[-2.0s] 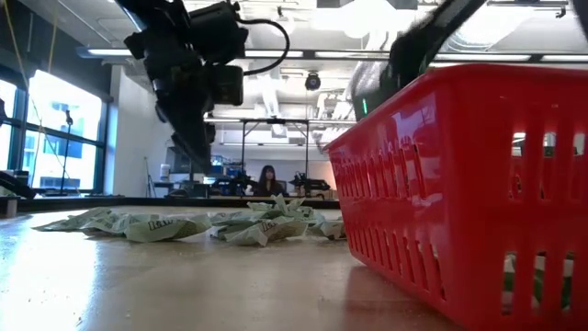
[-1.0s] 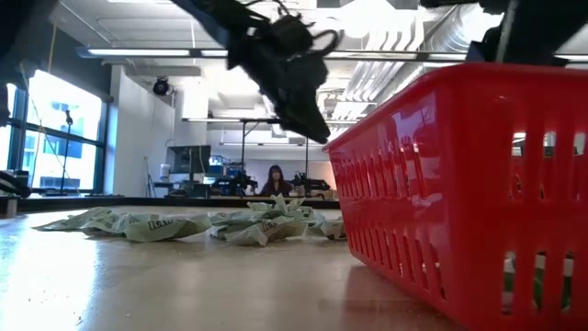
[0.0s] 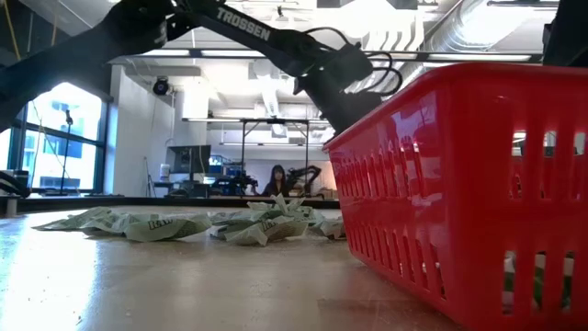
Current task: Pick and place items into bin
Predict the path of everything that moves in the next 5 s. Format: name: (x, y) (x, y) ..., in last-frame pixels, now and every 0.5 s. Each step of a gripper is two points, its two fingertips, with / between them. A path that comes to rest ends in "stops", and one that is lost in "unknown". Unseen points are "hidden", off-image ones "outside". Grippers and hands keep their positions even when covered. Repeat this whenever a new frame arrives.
small crumpled receipt: (182, 219) (182, 219) (182, 219) (182, 219) (182, 219) (182, 219) (182, 219) (182, 219) (182, 219) (181, 217) (196, 200)
robot's left gripper: (375, 167)/(388, 162) (335, 123)/(336, 122) (212, 150)/(212, 144) (91, 177)/(116, 172) (79, 230)/(108, 229) (109, 210)/(110, 210) (206, 92)/(208, 91) (196, 89)/(201, 83) (194, 95)/(198, 91) (176, 161)/(196, 153) (180, 229)/(189, 231)
robot's right gripper: (555, 92)/(550, 124) (472, 106)/(484, 116) (406, 164)/(415, 174) (384, 189)/(400, 190) (378, 184)/(392, 185) (385, 225)/(392, 221) (392, 236)/(392, 235) (412, 157)/(412, 157) outside/(586, 80) outside/(585, 127) outside

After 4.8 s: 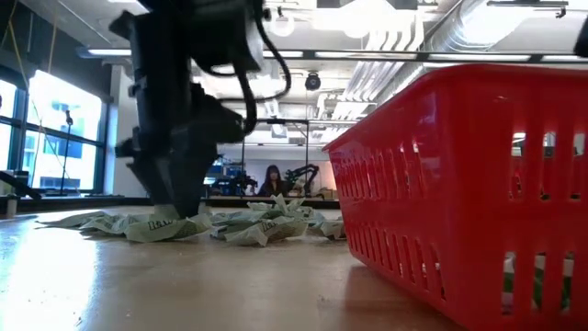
small crumpled receipt: (181, 214) (219, 178) hidden hidden hidden hidden hidden hidden hidden hidden hidden
long crumpled receipt: (75, 220) (75, 220) (75, 220) (75, 220) (76, 220) (89, 212) (131, 183) hidden hidden hidden hidden
crumpled receipt: (108, 223) (108, 223) (108, 223) (108, 223) (108, 223) (106, 224) (94, 229) stops
robot's left gripper: (173, 222)/(192, 225) (233, 180)/(236, 179) (466, 33)/(467, 31) (240, 98)/(254, 52) (64, 193)/(39, 206) (60, 232)/(32, 241) (121, 193)/(120, 192) outside (419, 9)/outside outside outside
robot's right gripper: outside outside outside outside (577, 127)/(553, 143) (526, 134)/(518, 148) (567, 116)/(548, 137) outside outside (515, 133)/(526, 151) (468, 228)/(489, 228)

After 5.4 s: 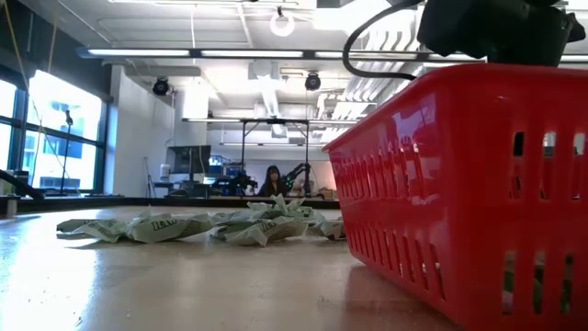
robot's left gripper: outside (261, 2)/outside (266, 5)/outside (229, 50)/(234, 31) (249, 187)/(271, 184) (251, 224)/(266, 224) (251, 155)/(253, 153) outside outside (242, 58)/outside (221, 54)/outside
robot's right gripper: (456, 260)/(476, 256) (455, 220)/(456, 220) (523, 1)/(522, 3) outside (541, 20)/(532, 81) (507, 74)/(510, 116) (500, 62)/(501, 104) (485, 35)/(485, 76) (544, 50)/(534, 94) (501, 212)/(497, 211) (469, 258)/(471, 255)

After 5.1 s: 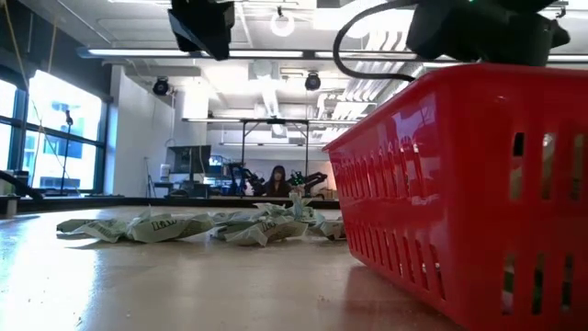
robot's left gripper: (226, 58)/outside (238, 91)/(244, 61) (253, 155)/(275, 139) (262, 203)/(284, 194) (266, 208)/(267, 207) outside outside (276, 96)/(286, 51) (266, 157)/(278, 150) (277, 199)/(298, 192) (259, 214)/(282, 210)
robot's right gripper: (473, 257)/(473, 256) (484, 126)/(483, 127) outside/(575, 96) (540, 32)/(522, 101) (544, 60)/(532, 112) (575, 6)/(547, 77) outside/(552, 63) (568, 21)/(547, 74) (462, 91)/(474, 112) (434, 98)/(454, 115) (447, 94)/(464, 114)

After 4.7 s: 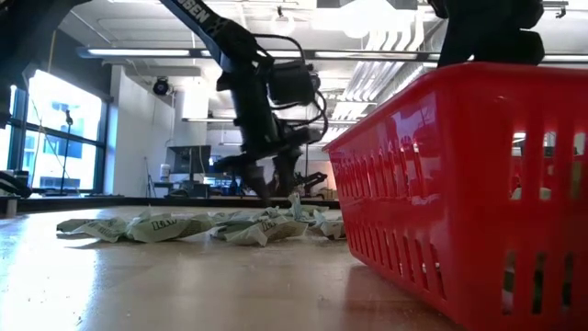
crumpled receipt: (269, 215) (269, 215) (287, 172) hidden hidden hidden hidden hidden hidden hidden hidden
crumpled receipt: hidden hidden hidden hidden hidden hidden hidden hidden hidden (492, 39) (523, 120)
robot's left gripper: (269, 206)/(290, 200) (256, 221)/(277, 217) (265, 218)/(268, 217) (423, 29)/(428, 18) (460, 33)/outside outside (143, 47)/(150, 5) (151, 88)/(162, 53) (161, 94)/(169, 61) (188, 79)/(197, 43) (126, 135)/(142, 98)
robot's right gripper: (439, 98)/(458, 116) (448, 93)/(464, 113) (516, 50)/(521, 93) outside outside (484, 103)/(491, 132) (377, 152)/(374, 158) (365, 232)/(356, 227) (370, 253)/(367, 251) (418, 133)/(418, 133) (578, 54)/(554, 82)

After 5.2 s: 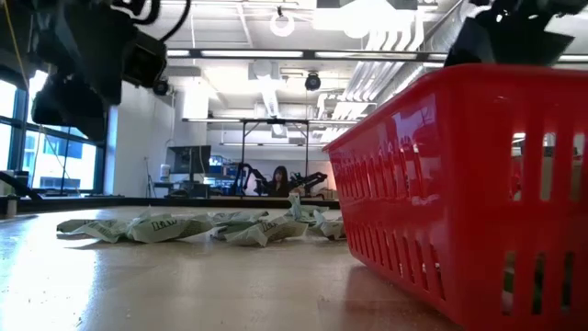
crumpled receipt: (94, 229) (94, 229) (106, 226) (232, 168) (434, 72) (537, 161) (542, 173) stops
robot's left gripper: (98, 138)/(114, 100) (54, 225)/(66, 207) (128, 228)/(140, 225) (165, 205)/(166, 205) outside (481, 129)/(514, 99) (286, 53)/outside (130, 117)/(136, 105) (122, 155)/(127, 152) (136, 155)/(143, 147) (158, 138)/(170, 111)
robot's right gripper: (568, 39)/(515, 110) outside/(561, 138) outside/(544, 149) (550, 71)/(539, 94) (539, 8)/(533, 30) outside (568, 131)/(536, 141) (472, 199)/(447, 201) (463, 254)/(442, 251) (457, 234)/(456, 234) (571, 10)/(555, 32)

